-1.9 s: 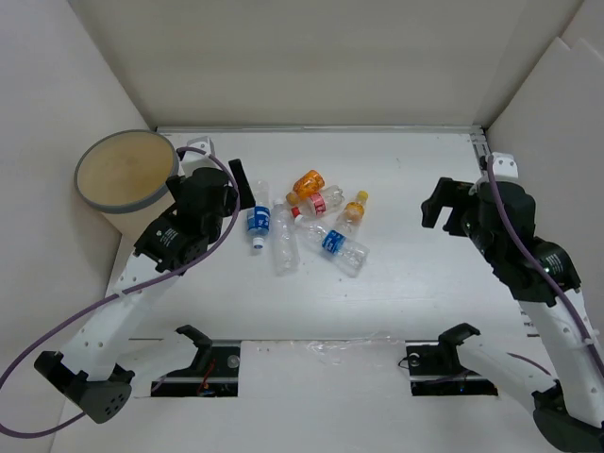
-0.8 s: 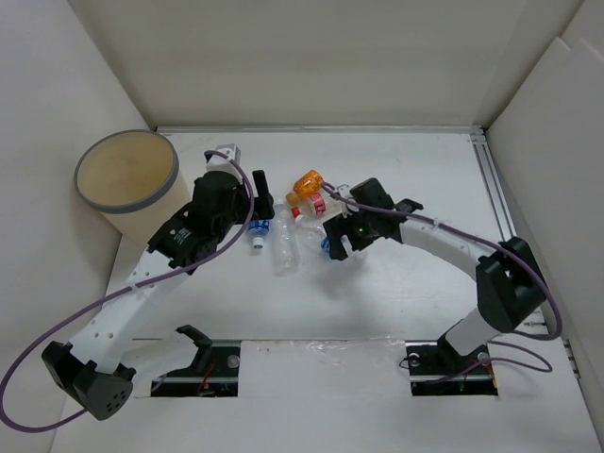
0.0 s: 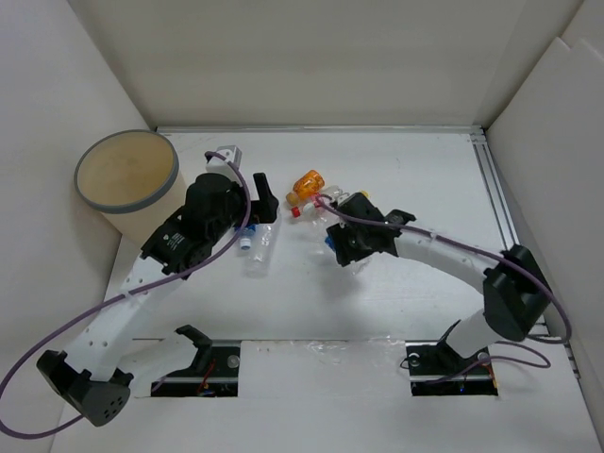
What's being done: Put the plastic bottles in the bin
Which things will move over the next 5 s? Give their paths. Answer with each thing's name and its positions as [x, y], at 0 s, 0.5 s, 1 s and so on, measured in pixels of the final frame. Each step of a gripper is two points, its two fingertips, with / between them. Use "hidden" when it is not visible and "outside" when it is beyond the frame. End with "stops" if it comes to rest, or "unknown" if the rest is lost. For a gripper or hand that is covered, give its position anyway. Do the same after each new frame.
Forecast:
clear bottle with blue label: [340, 243] [338, 188] [325, 188] [283, 137] [133, 123] [115, 176] [128, 195] [131, 199] stops
small bottle with yellow cap: [352, 214] hidden [350, 218] [350, 218] [350, 218] [350, 218] [350, 218] [355, 217] [374, 201] [396, 151] [370, 159]
clear bottle with blue label: [246, 215] [236, 216] stops
robot's left gripper: [241, 202]/[277, 201] [294, 186]/[321, 189] [324, 171]/[342, 174] [270, 89]/[286, 82] [89, 125]/[100, 107] [79, 175]/[98, 140] [138, 120]/[173, 95] [213, 123]/[249, 116] [245, 129]/[277, 125] [341, 172]/[361, 178] [369, 166]/[378, 176]
robot's right gripper: [340, 260]/[356, 252] [339, 219]/[355, 212] [326, 220]/[338, 211] [338, 193]/[363, 186] [339, 195]/[364, 191] [343, 194]/[369, 192] [351, 204]/[379, 210] [345, 207]/[370, 217] [360, 201]/[374, 207] [383, 135]/[395, 136] [356, 147]/[361, 143]

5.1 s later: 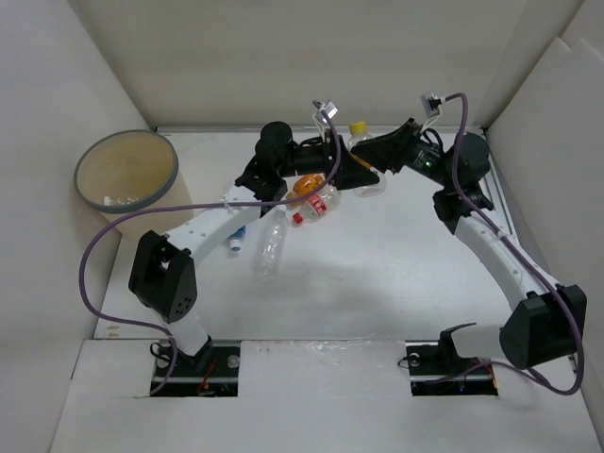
small bottle with yellow cap: [364, 160] [348, 146] [125, 94] [132, 163] hidden hidden hidden hidden hidden hidden hidden
bottle with red cap and label: [319, 204] [319, 204] [319, 204] [319, 204] [319, 204] [321, 206] [326, 212] [363, 189] [375, 172] [371, 173] [369, 167]
robot's left gripper: [370, 167]/[379, 177] [359, 155]/[365, 157] [140, 102]/[151, 89] [109, 170]/[130, 137] [122, 144]/[152, 116] [193, 124]/[226, 114] [222, 134]/[253, 128] [278, 154]/[304, 153] [356, 172]/[377, 183] [365, 159]/[384, 168] [372, 159]/[375, 160]
robot's right gripper: [353, 147]/[357, 143] [355, 139]/[358, 132] [377, 138]/[396, 145] [354, 158]/[381, 166] [321, 168]/[347, 183] [319, 184]/[343, 199] [331, 196]/[346, 208] [368, 177]/[385, 188] [368, 139]/[385, 143] [360, 141]/[373, 143] [357, 132]/[369, 135]

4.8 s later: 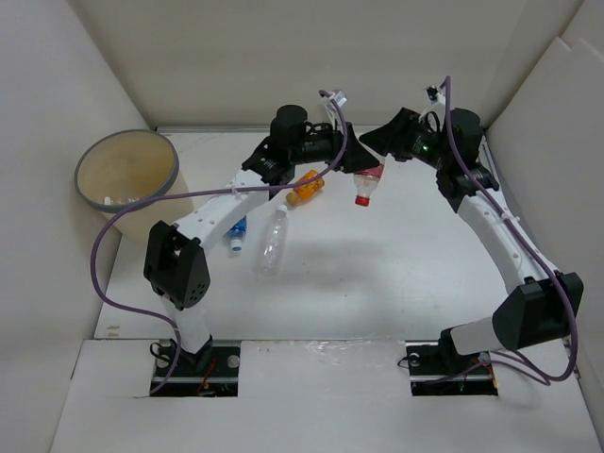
bottle with red cap and label: [370, 170] [367, 164] [258, 111] [165, 136] hidden hidden hidden hidden hidden hidden hidden
small orange bottle: [307, 187] [307, 187] [307, 187] [307, 187] [307, 187] [307, 187] [306, 188] [313, 189] [357, 156] [366, 153] [358, 159]
robot's left gripper: [370, 158]/[379, 162] [369, 154]/[375, 156] [266, 105]/[276, 101] [109, 133]/[117, 120] [102, 167]/[122, 132] [210, 118]/[240, 107] [235, 131]/[258, 129] [239, 137]/[262, 133] [320, 172]/[344, 172] [356, 161]/[369, 170] [370, 167]/[375, 173]
robot's right gripper: [360, 137]/[372, 139] [355, 130]/[368, 133] [381, 129]/[399, 138] [347, 153]/[366, 161] [322, 158]/[348, 166] [306, 168]/[330, 183] [302, 175]/[324, 191] [309, 177]/[323, 187] [357, 137]/[371, 144] [360, 145]/[362, 143] [350, 148]/[348, 144]

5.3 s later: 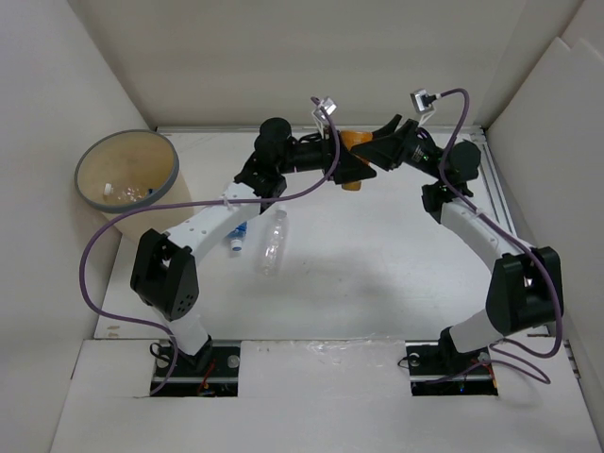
small orange bottle: [355, 159] [180, 95] [140, 150] hidden hidden hidden hidden hidden hidden hidden hidden
clear unlabelled bottle: [274, 243] [273, 244] [273, 244] [273, 244] [274, 244] [291, 231] [350, 182] [341, 161] [280, 119] [109, 137] [134, 177]
robot's left gripper: [369, 164]/[375, 170] [196, 96]/[210, 84] [113, 157]/[126, 134] [101, 161]/[124, 127] [131, 145]/[162, 121] [219, 157]/[248, 146] [309, 174]/[330, 177] [360, 183]/[372, 189] [279, 118]/[290, 115] [115, 146]/[125, 132] [102, 174]/[125, 142]
robot's right gripper: [352, 147]/[349, 140] [370, 147]/[385, 146] [322, 166]/[349, 164] [275, 204]/[305, 204] [263, 216]/[290, 218] [284, 220]/[297, 222] [348, 151]/[359, 153] [343, 141]/[350, 139] [358, 144]/[377, 142] [317, 176]/[338, 172] [250, 178]/[276, 172]

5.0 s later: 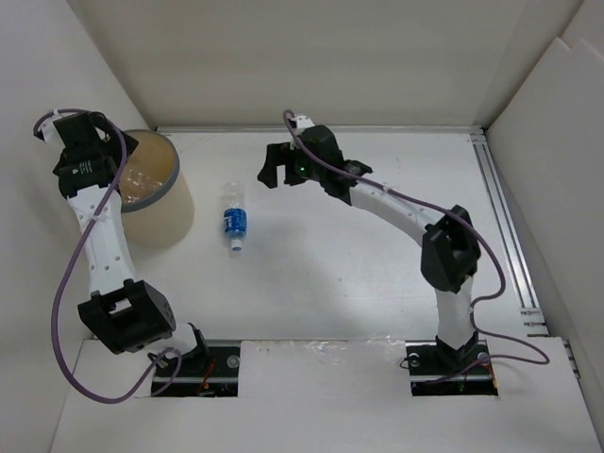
clear bottle with blue label: [235, 216] [236, 216] [249, 215] [308, 198] [340, 179] [354, 172] [316, 163] [194, 103] [137, 126] [129, 172] [126, 185]
robot's left gripper: [105, 176]/[127, 144] [112, 169]/[139, 139] [135, 180]/[161, 153] [235, 176]/[263, 167] [341, 199]/[356, 205] [356, 184]/[365, 193] [365, 182]/[367, 184] [258, 104]/[268, 100] [110, 139]/[119, 124] [99, 175]/[118, 140] [171, 162]/[204, 143]
robot's right gripper: [259, 177]/[284, 171] [232, 205]/[258, 200] [236, 208]/[252, 207] [299, 186]/[311, 188] [349, 140]/[354, 137] [353, 157]/[352, 152] [340, 165]/[336, 158] [393, 141]/[407, 135] [375, 158]/[391, 154] [369, 158]/[391, 153] [382, 153]/[418, 149]

